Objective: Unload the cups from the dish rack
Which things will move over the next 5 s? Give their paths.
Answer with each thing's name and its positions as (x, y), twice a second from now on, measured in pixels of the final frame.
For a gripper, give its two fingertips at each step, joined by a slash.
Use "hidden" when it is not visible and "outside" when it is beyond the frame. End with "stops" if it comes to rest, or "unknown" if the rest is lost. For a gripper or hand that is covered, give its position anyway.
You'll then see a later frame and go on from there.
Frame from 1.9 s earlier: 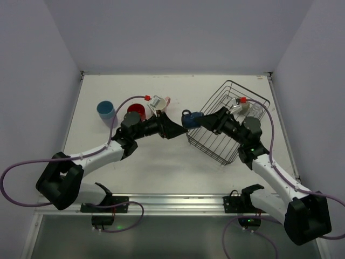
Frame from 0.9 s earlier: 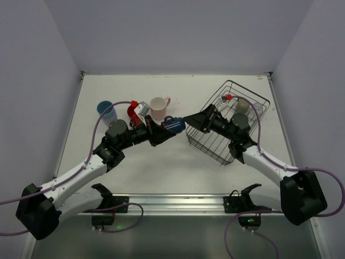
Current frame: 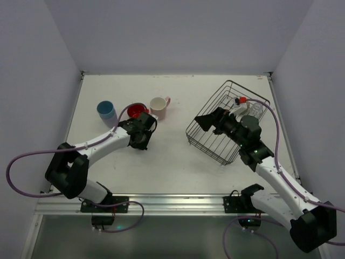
clear glass cup: (257, 109) (257, 109) hidden hidden hidden hidden hidden hidden (206, 109) (190, 118) (176, 124)
robot's left gripper: (141, 147)/(142, 147) (134, 143)/(142, 146) (133, 135)/(146, 140) (140, 122)/(154, 129) (148, 127)/(160, 135) (148, 127)/(160, 136) (148, 127)/(160, 136) (148, 127)/(160, 135) (159, 125)/(169, 132) (175, 126)/(182, 130) (179, 129)/(180, 129)
robot's right gripper: (196, 117)/(208, 119) (204, 115)/(218, 118) (226, 108)/(241, 115) (245, 106)/(254, 110) (254, 104)/(264, 109) (253, 103)/(264, 109) (253, 105)/(261, 109) (258, 91)/(267, 96) (215, 102)/(222, 105) (186, 123)/(188, 124) (182, 123)/(182, 125)

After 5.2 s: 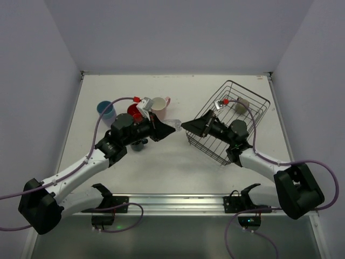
clear glass cup: (172, 125) (158, 129) hidden hidden hidden (154, 138) stops
small olive-beige mug: (242, 106) (242, 106) (242, 106) (242, 106) (242, 106) (242, 106) (242, 106) (243, 106) (244, 101) (242, 94) (214, 111)
robot's left gripper: (174, 128)/(175, 129) (159, 131)/(161, 132) (160, 138)/(161, 138) (158, 140)/(160, 141) (156, 139)/(161, 142) (161, 117)/(174, 125) (151, 123)/(164, 134) (150, 123)/(163, 134) (150, 123)/(164, 134) (151, 124)/(165, 134) (166, 124)/(175, 131)
robot's right gripper: (182, 124)/(184, 126) (196, 119)/(207, 120) (200, 121)/(213, 122) (202, 121)/(216, 122) (208, 120)/(223, 122) (227, 118)/(242, 125) (238, 99)/(251, 106) (239, 104)/(251, 110) (240, 103)/(250, 107) (241, 84)/(253, 89) (211, 111)/(220, 114)

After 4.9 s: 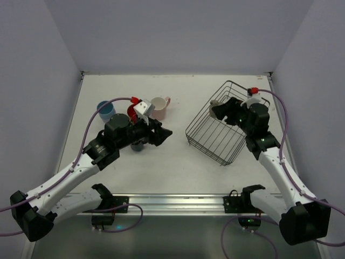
small olive-beige mug: (217, 109) (196, 125) (188, 125) (181, 127) (168, 137) hidden hidden hidden hidden hidden (162, 162)
robot's left gripper: (162, 124)/(172, 132) (182, 131)/(187, 135) (189, 132)/(190, 133) (183, 134)/(184, 134) (167, 139)/(168, 139) (169, 161)/(169, 162) (167, 167)/(167, 167) (164, 166)/(166, 168) (163, 165)/(166, 168) (159, 159)/(170, 169) (153, 135)/(172, 146)
robot's right gripper: (215, 107)/(224, 110) (195, 124)/(198, 125) (186, 127)/(187, 128) (185, 127)/(186, 128) (196, 120)/(205, 121) (224, 120)/(240, 122) (228, 123)/(244, 126) (228, 126)/(244, 129) (229, 126)/(246, 129) (229, 125)/(245, 128) (225, 125)/(242, 128)

